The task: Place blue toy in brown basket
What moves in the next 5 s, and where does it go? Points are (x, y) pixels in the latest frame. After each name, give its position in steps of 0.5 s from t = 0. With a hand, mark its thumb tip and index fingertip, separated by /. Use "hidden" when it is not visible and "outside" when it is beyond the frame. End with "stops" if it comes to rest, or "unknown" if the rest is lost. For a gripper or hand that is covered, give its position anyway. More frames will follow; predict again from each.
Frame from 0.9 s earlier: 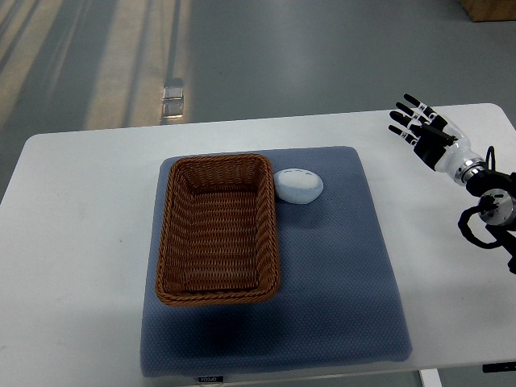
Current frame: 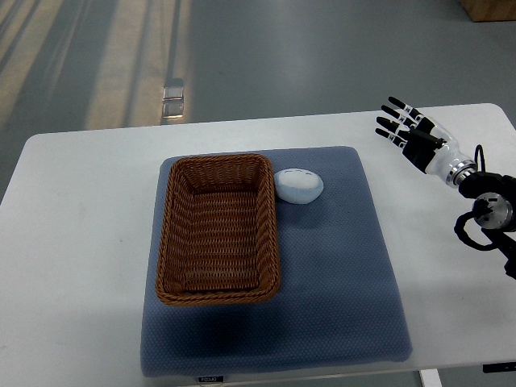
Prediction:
blue plush toy: (298, 186) (298, 186) (298, 186) (298, 186) (298, 186) (298, 186) (300, 185) (286, 184) (245, 188) (210, 200) (210, 218)
five-fingered robot hand: (401, 134)/(390, 99) (395, 133)/(384, 95) (390, 132)/(378, 92) (343, 148)/(341, 103) (315, 185)/(297, 133) (306, 200)/(280, 151) (303, 201)/(282, 161) (289, 196)/(275, 165) (250, 199)/(234, 168) (216, 211)/(196, 179) (226, 196)/(203, 152)

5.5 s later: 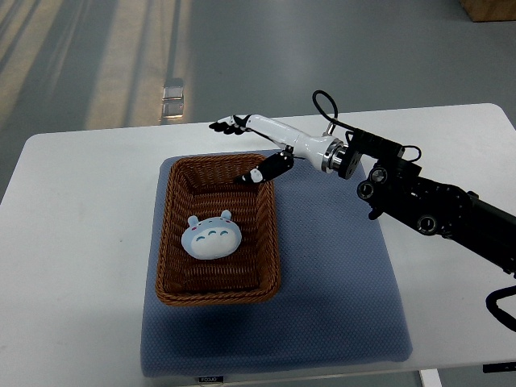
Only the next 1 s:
five-fingered robot hand: (235, 180)/(210, 126) (315, 103)/(329, 61) (349, 106)/(369, 76)

